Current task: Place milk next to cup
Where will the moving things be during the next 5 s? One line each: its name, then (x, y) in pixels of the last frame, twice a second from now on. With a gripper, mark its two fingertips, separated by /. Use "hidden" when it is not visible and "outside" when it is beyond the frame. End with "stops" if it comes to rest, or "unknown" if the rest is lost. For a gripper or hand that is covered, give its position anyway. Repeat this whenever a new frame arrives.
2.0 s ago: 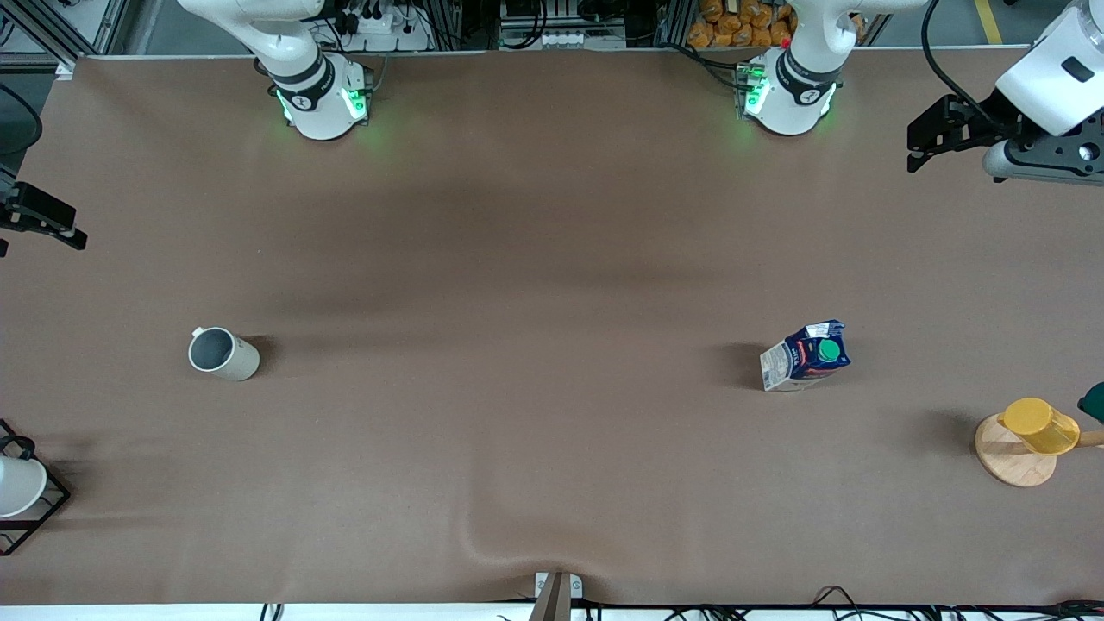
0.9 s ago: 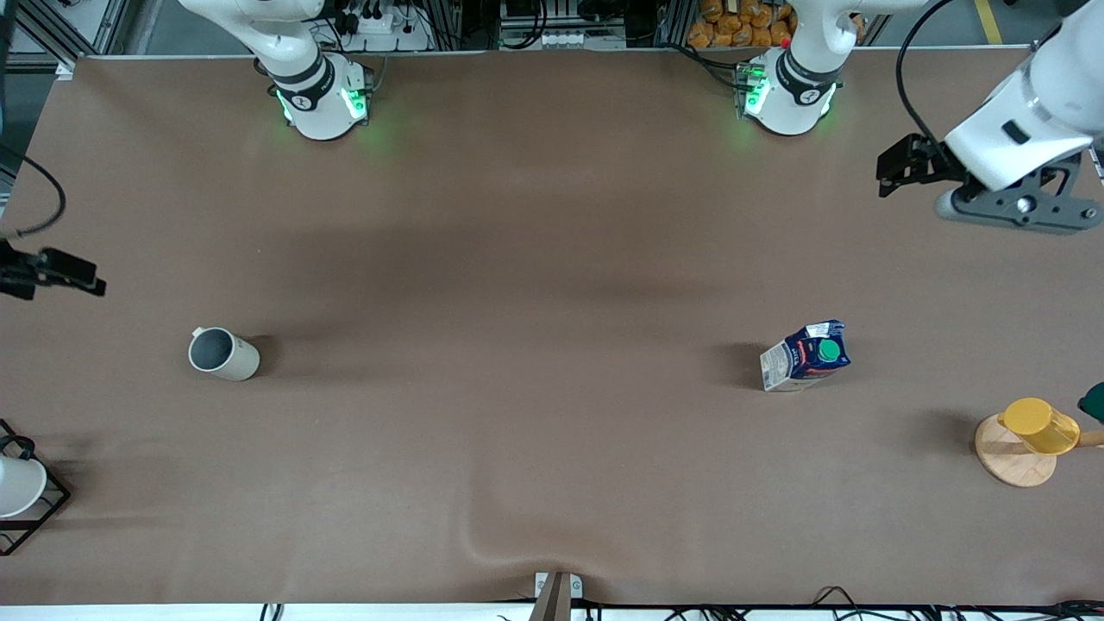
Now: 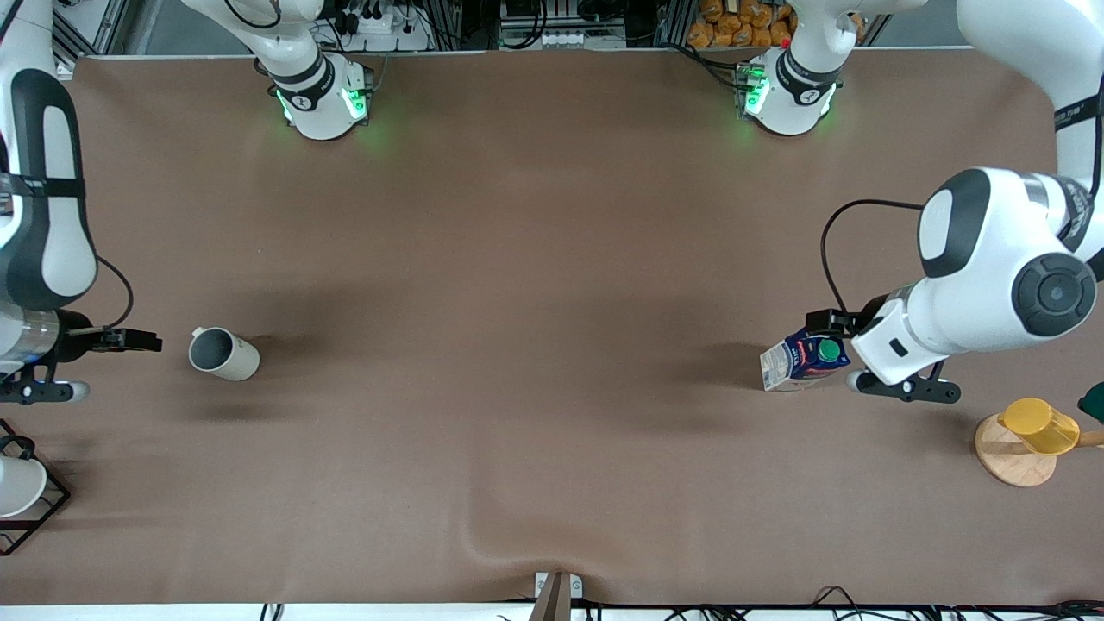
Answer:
grey cup: (224, 354) (224, 354) (224, 354) (229, 351) (257, 343) (361, 327) (483, 324) (542, 334) (554, 335) stops
blue and white milk carton: (804, 357) (804, 357) (804, 357) (803, 358) (801, 359) (801, 360) (806, 371) (804, 371) (787, 366) (714, 320) (633, 257)
robot's left gripper: (813, 330)/(870, 337) (799, 347)/(853, 347) (797, 344)/(850, 345) (792, 349)/(830, 349) (800, 351)/(821, 351) (803, 352)/(820, 352) (809, 360)/(826, 361) (807, 361)/(824, 361) (793, 357)/(810, 358) (716, 305)/(734, 305) (619, 233)/(636, 231)
robot's right gripper: (103, 346)/(155, 345) (146, 345)/(191, 346) (175, 344)/(211, 345) (200, 346)/(203, 346) (217, 337)/(219, 338) (341, 312)/(343, 313) (466, 307)/(467, 309) (533, 314)/(535, 316) (538, 316)/(546, 324) (437, 300)/(476, 335) (250, 325)/(301, 344)

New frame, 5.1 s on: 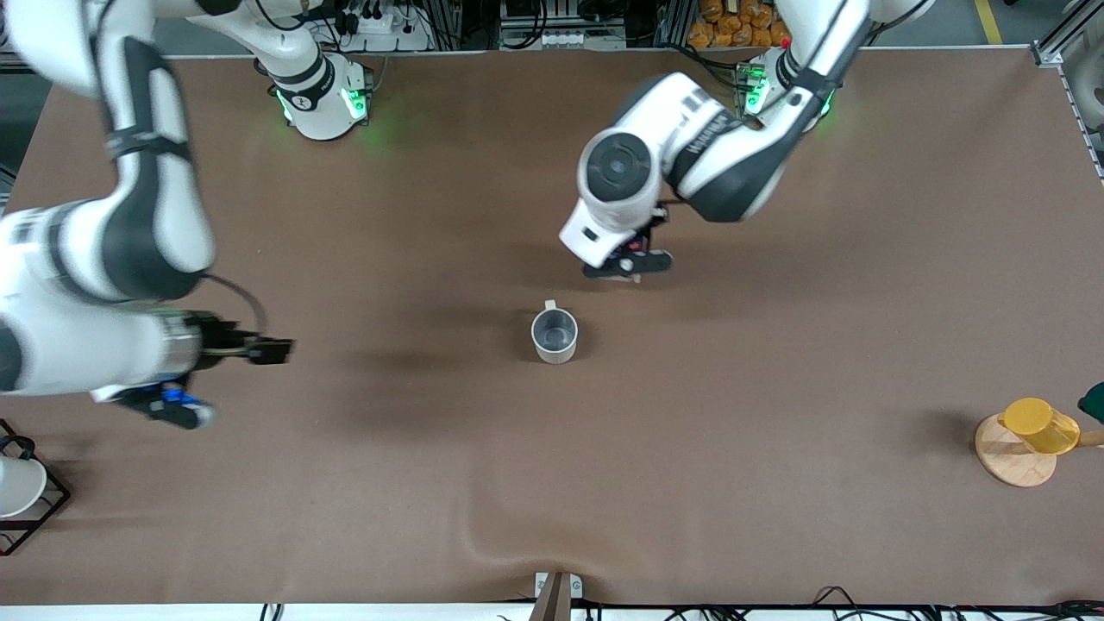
blue and white milk carton: (624, 250) (573, 239) (551, 252) (554, 261) (557, 268) stops
robot's left gripper: (612, 228)/(629, 226) (557, 220)/(573, 215) (538, 237)/(553, 232) (543, 245)/(559, 241) (550, 254)/(566, 250) (549, 261)/(565, 258) (547, 264)/(566, 260) (523, 254)/(573, 244) (567, 231)/(624, 216) (708, 277)/(770, 259) (855, 212)/(929, 207)
robot's right gripper: (234, 328)/(285, 345) (121, 342)/(173, 343) (74, 285)/(133, 285) (31, 260)/(98, 258) (6, 265)/(82, 262) stops

